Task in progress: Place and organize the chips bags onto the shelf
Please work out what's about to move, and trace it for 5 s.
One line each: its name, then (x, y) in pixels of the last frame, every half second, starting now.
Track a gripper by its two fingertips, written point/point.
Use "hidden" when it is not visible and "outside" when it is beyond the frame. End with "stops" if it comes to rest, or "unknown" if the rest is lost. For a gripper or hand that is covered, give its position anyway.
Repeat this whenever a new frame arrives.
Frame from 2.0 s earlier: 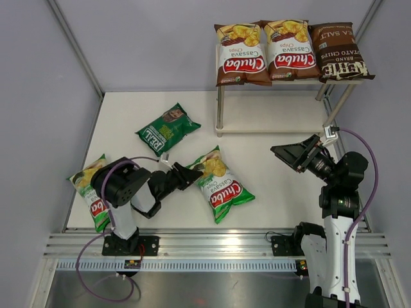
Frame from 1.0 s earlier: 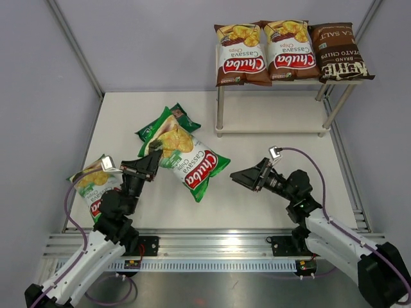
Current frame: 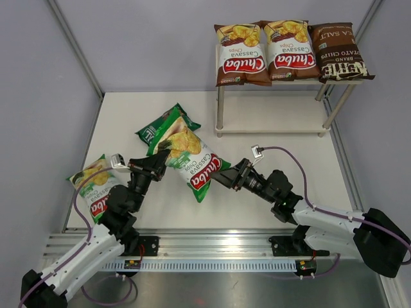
green Chuba cassava chips bag: (187, 154) (190, 153) (194, 150) (202, 149) (206, 148) (211, 147) (212, 148) (223, 151) (241, 141) (262, 121) (255, 112)
robot's left gripper: (168, 150)/(167, 149) (168, 148)/(168, 147) (165, 142)/(164, 141) (177, 142)/(176, 141) (181, 146)/(180, 145) (189, 140)/(188, 140) (188, 141)/(186, 140) (171, 149)/(173, 143) (158, 154)/(173, 147) (159, 163)/(179, 164) (143, 169)/(165, 178)
robot's right gripper: (210, 173)/(215, 174) (221, 172)/(224, 172) (223, 173)/(225, 175) (218, 173)/(220, 171) (225, 172)/(223, 166) (226, 170)/(227, 166) (228, 170)/(227, 167) (234, 171)/(235, 169) (247, 161)/(250, 162) (265, 134)/(268, 137) (255, 126)/(256, 130)

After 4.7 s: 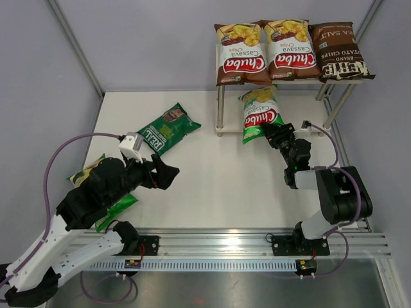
green Chuba cassava chips bag: (261, 114) (250, 111) (241, 109) stops
robot's left gripper: (157, 164)/(178, 169) (139, 170)/(161, 180) (142, 172)/(164, 181) (141, 172)/(163, 181) (139, 172)/(161, 180) (138, 171)/(160, 178) (136, 171)/(159, 177) (143, 168)/(166, 164) (140, 161)/(153, 147) (144, 154)/(152, 139) (150, 142)/(154, 131)
robot's right gripper: (262, 123)/(264, 127) (252, 124)/(253, 128) (241, 119)/(243, 123) (238, 117)/(241, 123) (239, 120)/(245, 132) (245, 127)/(248, 134) (241, 123)/(247, 133) (252, 122)/(262, 132) (257, 162)/(268, 165) (257, 178)/(267, 175) (258, 182)/(267, 177)

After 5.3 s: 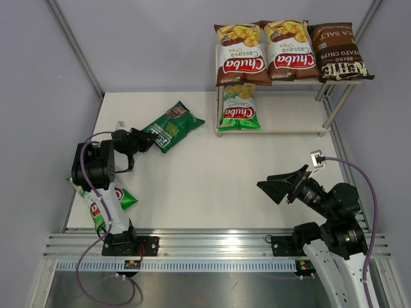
dark green REAL chips bag: (173, 127) (168, 135) (191, 166) (196, 210) (200, 226) (203, 225) (203, 223) (201, 207) (210, 179) (229, 146) (226, 137)
robot's left gripper: (155, 137)/(156, 134) (160, 128)/(160, 128) (186, 155)/(186, 155) (195, 200)/(195, 200) (198, 218)/(198, 218) (198, 217)/(198, 217) (199, 215)/(199, 215) (191, 166)/(202, 188) (118, 139)/(140, 139) (174, 161)/(184, 173) (187, 158)/(190, 171)
robot's right gripper: (258, 182)/(268, 177) (260, 181)/(271, 177) (253, 185)/(262, 178) (239, 185)/(245, 172) (224, 205)/(224, 185) (216, 221)/(209, 197) (208, 215)/(205, 206) (206, 202)/(206, 197) (214, 166)/(216, 164) (246, 140)/(247, 139) (245, 133)/(246, 132)

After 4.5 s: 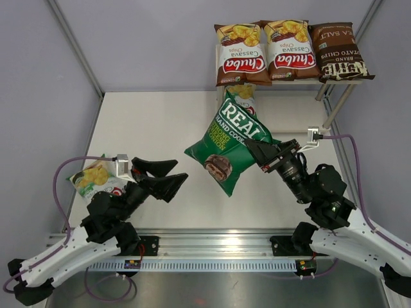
dark green REAL chips bag: (231, 143) (225, 136) (220, 130) (211, 132) (207, 137) (210, 143) (219, 174) (230, 189) (233, 189) (242, 172) (261, 142)
robot's left gripper: (177, 161)/(186, 172) (186, 158)/(189, 172) (192, 153)/(194, 167) (190, 150)/(186, 172) (187, 146)/(185, 162) (191, 156)/(192, 163) (198, 177)/(198, 186) (209, 186)/(208, 195) (207, 182)/(207, 191) (162, 144)/(182, 154) (149, 161)/(173, 168)
robot's right gripper: (245, 139)/(246, 139) (247, 131)/(247, 131) (240, 125)/(240, 124) (232, 129)/(231, 129) (225, 134)/(225, 133) (234, 145)/(237, 140) (258, 181)/(268, 161) (246, 207)/(248, 184) (244, 197)/(246, 185) (245, 177)/(251, 173) (262, 142)/(268, 145)

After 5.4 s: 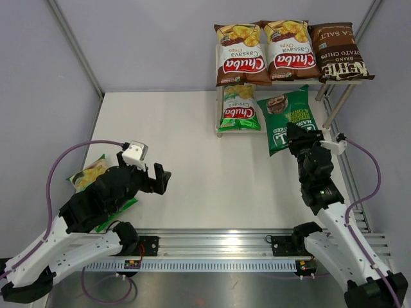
dark green REAL chips bag: (288, 120) (288, 117) (285, 112) (282, 105) (276, 103) stops
robot's left gripper: (146, 165)/(170, 172) (146, 166)/(169, 174) (145, 166)/(168, 174) (143, 165)/(167, 173) (143, 165)/(166, 172) (143, 165)/(166, 172) (143, 165)/(167, 172) (139, 163)/(163, 168) (121, 163)/(146, 158) (84, 186)/(100, 167) (81, 210)/(89, 188)
robot's right gripper: (291, 124)/(293, 129) (296, 117)/(296, 123) (291, 117)/(291, 122) (284, 108)/(285, 113) (277, 108)/(277, 113) (274, 107)/(274, 115) (276, 111)/(279, 124) (276, 116)/(277, 122) (282, 110)/(284, 126) (285, 119)/(291, 133) (266, 135)/(271, 145)

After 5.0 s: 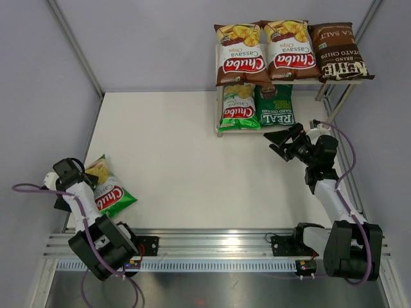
green Chuba cassava chips bag: (102, 191) (125, 178) (151, 171) (153, 169) (153, 169) (153, 169) (152, 168) (154, 155) (175, 135) (206, 125) (217, 124)
robot's left gripper: (84, 210)/(91, 188) (116, 192)/(119, 172) (134, 173)/(142, 155) (118, 157)/(127, 141) (129, 152)/(135, 140) (140, 148)/(143, 143) (134, 144)/(134, 144) (134, 128)/(134, 127) (149, 106)/(149, 106) (182, 97)/(182, 97) (190, 99)/(190, 99)
robot's right gripper: (265, 135)/(271, 145) (264, 135)/(270, 144) (264, 137)/(269, 146) (262, 138)/(267, 146) (262, 138)/(266, 145) (262, 138)/(266, 144) (258, 140)/(262, 145) (227, 157)/(230, 159) (211, 163)/(210, 162) (215, 159)/(215, 152) (225, 157)/(226, 146)

